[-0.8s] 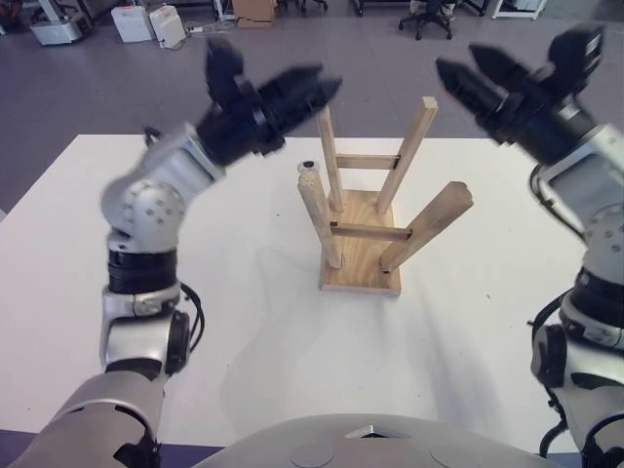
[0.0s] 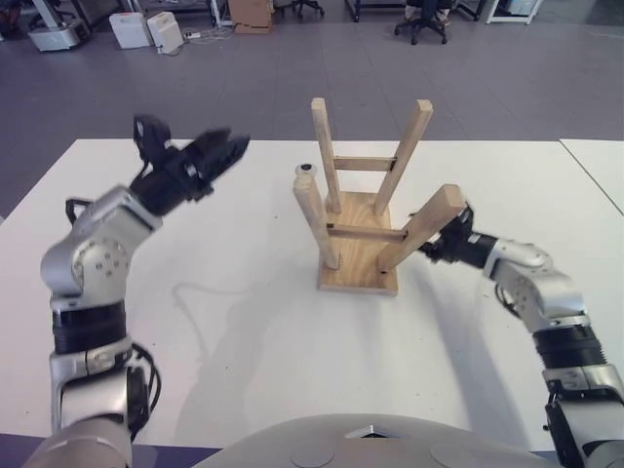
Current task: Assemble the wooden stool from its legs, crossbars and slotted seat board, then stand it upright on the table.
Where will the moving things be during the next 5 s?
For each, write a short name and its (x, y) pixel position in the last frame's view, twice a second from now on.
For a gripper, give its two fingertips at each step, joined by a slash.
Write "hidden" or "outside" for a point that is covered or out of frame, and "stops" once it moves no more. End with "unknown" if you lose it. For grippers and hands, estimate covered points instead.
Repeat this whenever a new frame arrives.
wooden stool: (364, 213) (323, 246) (338, 240) (336, 225) (333, 210) (335, 210) (338, 214) (341, 219) (351, 231) (364, 246) (371, 253)
left gripper: (231, 130)/(250, 138) (220, 290)/(238, 307) (247, 252)/(263, 262) (240, 251)/(259, 264) (233, 251)/(255, 267) (241, 251)/(260, 268) (253, 252)/(266, 269) (265, 253)/(273, 270) (262, 242)/(266, 259) (255, 227)/(256, 245) (221, 214)/(234, 226)
right gripper: (409, 214)/(395, 232) (440, 246)/(420, 262) (400, 226)/(388, 252) (417, 234)/(400, 256) (434, 242)/(412, 261) (430, 245)/(409, 264) (421, 247)/(403, 265) (411, 249)/(397, 267) (426, 241)/(415, 246) (448, 230)/(439, 220) (474, 215)/(456, 203)

